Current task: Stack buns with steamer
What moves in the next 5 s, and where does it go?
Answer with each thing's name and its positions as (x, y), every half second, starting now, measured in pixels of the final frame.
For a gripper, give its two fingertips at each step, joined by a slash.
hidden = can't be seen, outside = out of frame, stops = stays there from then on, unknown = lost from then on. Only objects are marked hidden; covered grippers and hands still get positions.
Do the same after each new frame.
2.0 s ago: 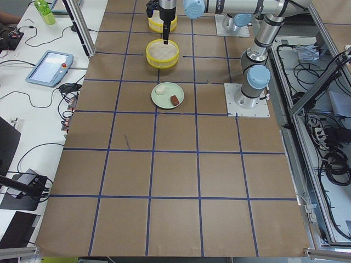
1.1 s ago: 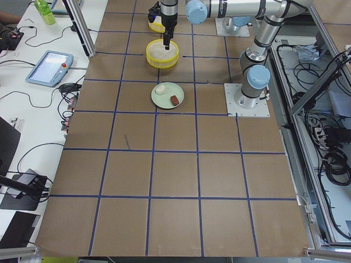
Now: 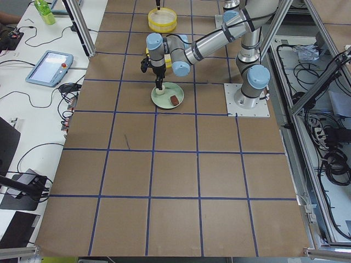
white bun: (160, 90) (158, 86) (157, 83) (156, 74) (155, 64) (154, 54) hidden hidden hidden hidden hidden
brown bun: (174, 100) (174, 100) (174, 100) (174, 100) (174, 100) (174, 100) (174, 100) (174, 100) (174, 100) (171, 90) (167, 73)
yellow steamer tray: (162, 20) (162, 19) (162, 18) (160, 20) (159, 22) (157, 24) (158, 32) (160, 43) (161, 44) stops
robot's left gripper: (161, 90)/(163, 79) (163, 92)/(164, 84) (160, 85)/(160, 84) (162, 61)/(162, 61) (165, 51)/(165, 50) (161, 56)/(162, 48) (158, 80)/(161, 70) (170, 100)/(173, 89) (173, 103)/(175, 94) (171, 99)/(171, 97) (164, 81)/(164, 80)
robot's right gripper: (159, 10)/(159, 5) (160, 12)/(160, 8) (161, 11)/(161, 10) (160, 2)/(160, 1) (159, 2)/(159, 2) (159, 12)/(159, 11) (162, 28)/(162, 27) (163, 34)/(163, 33) stops

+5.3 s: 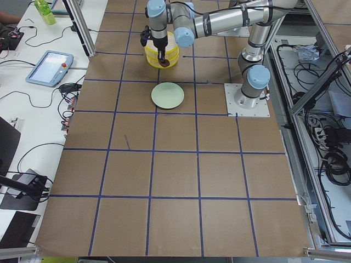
brown bun: (164, 62) (165, 48) (164, 45) (161, 41) (158, 36) (155, 37) stops
robot's left gripper: (163, 63)/(163, 62) (164, 47)/(164, 46) (164, 46)/(164, 45) (160, 41)/(161, 40) (157, 39)/(157, 31) (155, 40)/(157, 28) (156, 49)/(160, 38) (165, 49)/(167, 38) (168, 48)/(170, 36) stops
robot's right gripper: (163, 35)/(163, 34) (164, 35)/(164, 35) (163, 36)/(164, 33) (160, 19)/(163, 11) outside outside outside outside outside outside outside

